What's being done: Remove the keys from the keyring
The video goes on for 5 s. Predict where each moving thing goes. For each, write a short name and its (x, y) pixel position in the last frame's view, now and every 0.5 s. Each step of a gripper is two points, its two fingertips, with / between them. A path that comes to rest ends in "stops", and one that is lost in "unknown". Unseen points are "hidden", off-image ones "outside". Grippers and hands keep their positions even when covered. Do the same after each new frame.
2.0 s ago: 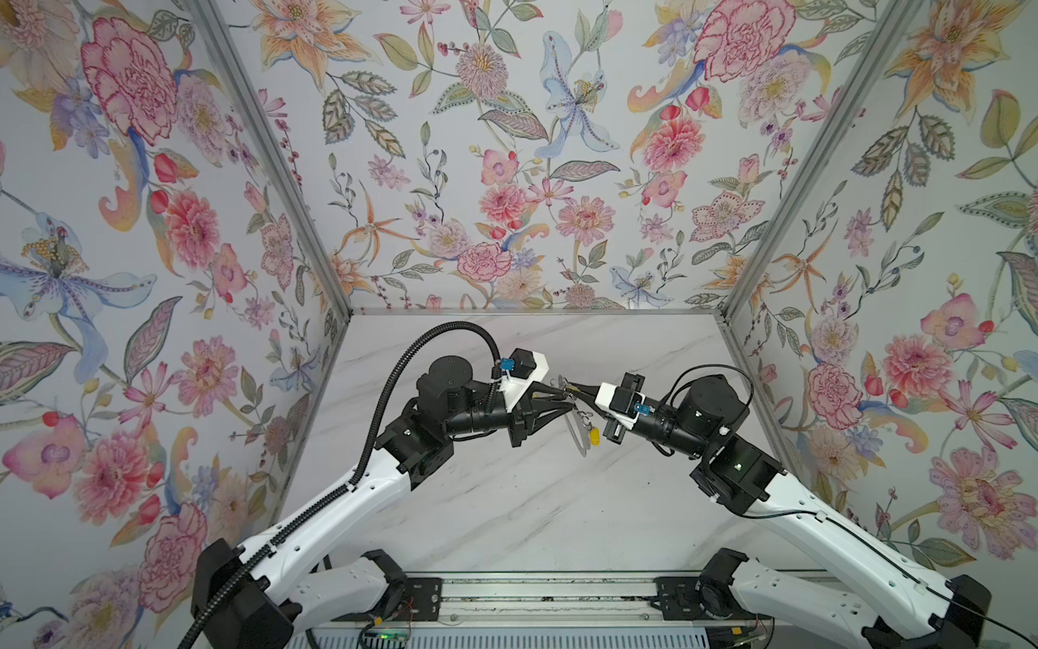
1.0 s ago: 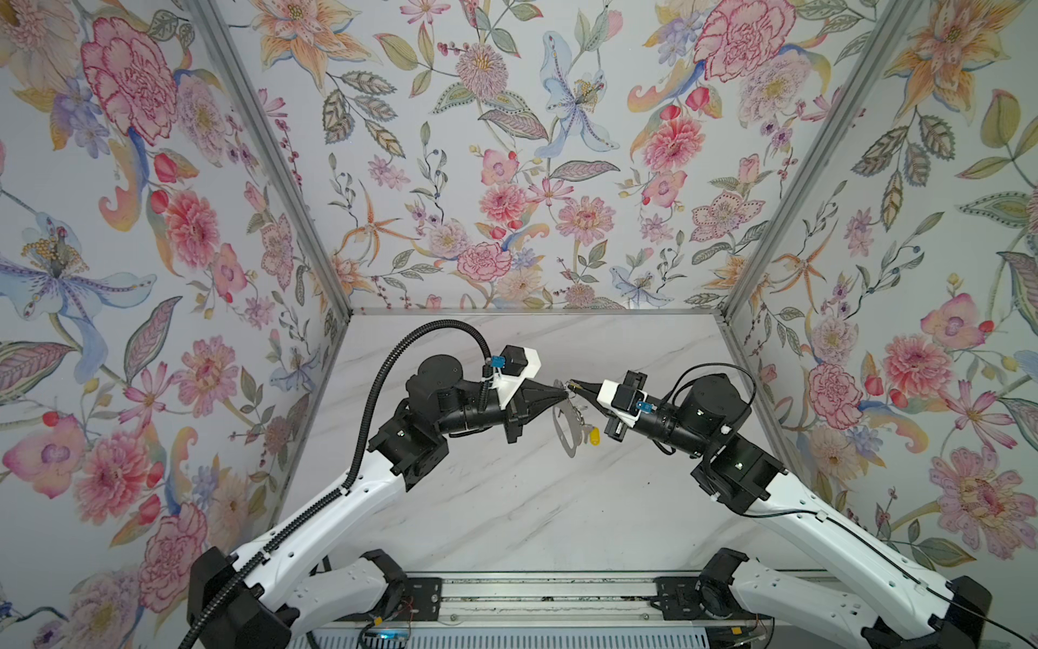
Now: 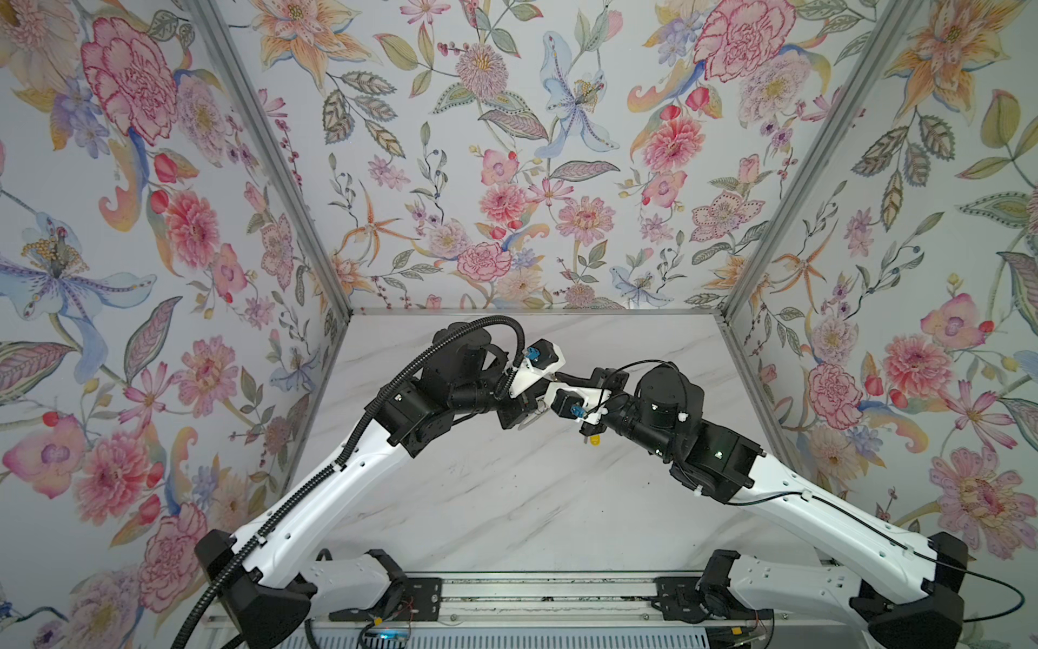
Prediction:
grey metal keyring plate: (535, 412) (539, 419) (545, 402) (537, 385) (538, 377) (545, 380) stops
robot's left gripper: (556, 388)/(556, 388) (540, 368)/(551, 393) (508, 378)/(533, 410) (540, 415)/(560, 438) (533, 381)/(550, 397) (537, 373)/(555, 390) (542, 373)/(552, 383) (548, 379)/(554, 385) (551, 379)/(551, 379) (551, 382)/(551, 382) (553, 381)/(559, 390)

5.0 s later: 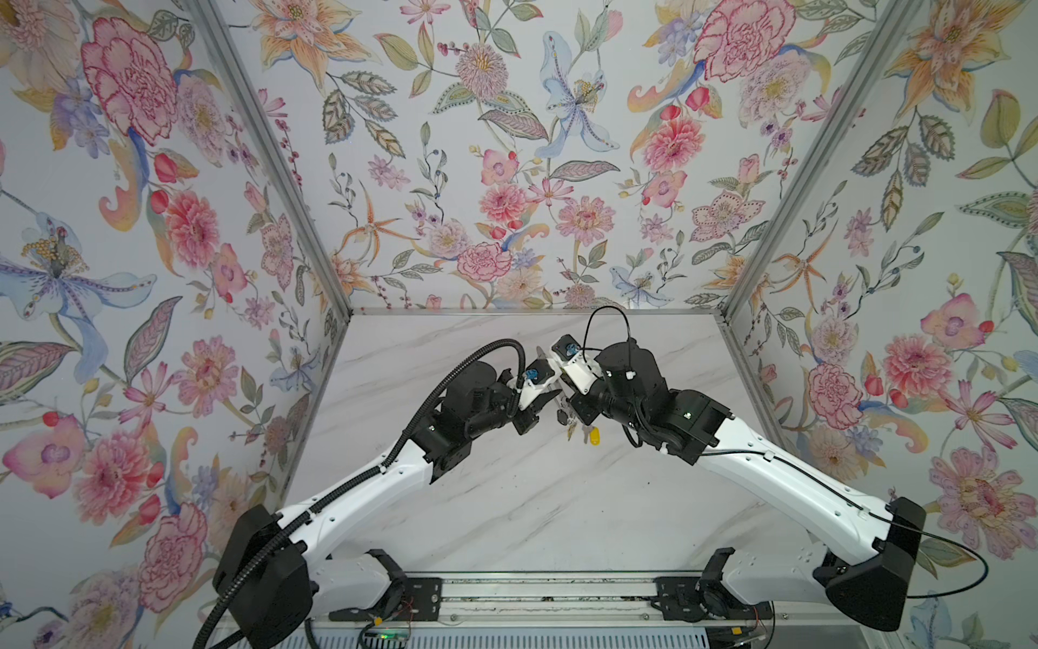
grey metal keyring plate: (551, 381) (551, 378) (550, 378) (547, 379) (549, 385) (555, 386) (555, 391) (537, 408) (534, 440) (539, 435) (548, 440)
yellow-headed key: (571, 428) (574, 423) (563, 424) (559, 428) (555, 436) (557, 439) (555, 443) (543, 447) (540, 469) (540, 461) (551, 460)
yellow-headed key: hidden hidden hidden hidden hidden hidden (574, 375) hidden (607, 441) stops
robot's left gripper: (553, 381)/(559, 390) (550, 373)/(556, 382) (550, 370)/(556, 378) (554, 374)/(555, 374) (554, 381)/(555, 382) (556, 387)/(556, 387) (567, 387)/(567, 387) (542, 399)/(542, 399) (533, 427)/(533, 427) (536, 412)/(536, 412) (542, 420)/(543, 421)
robot's right gripper: (561, 377)/(562, 377) (557, 377)/(558, 377) (558, 376)/(558, 375) (559, 378)/(560, 378) (566, 383)/(567, 382) (570, 383)/(571, 383) (575, 380)/(575, 379) (606, 411)/(606, 411) (601, 433)/(612, 431) (610, 416)/(631, 414) (613, 411)/(639, 409)

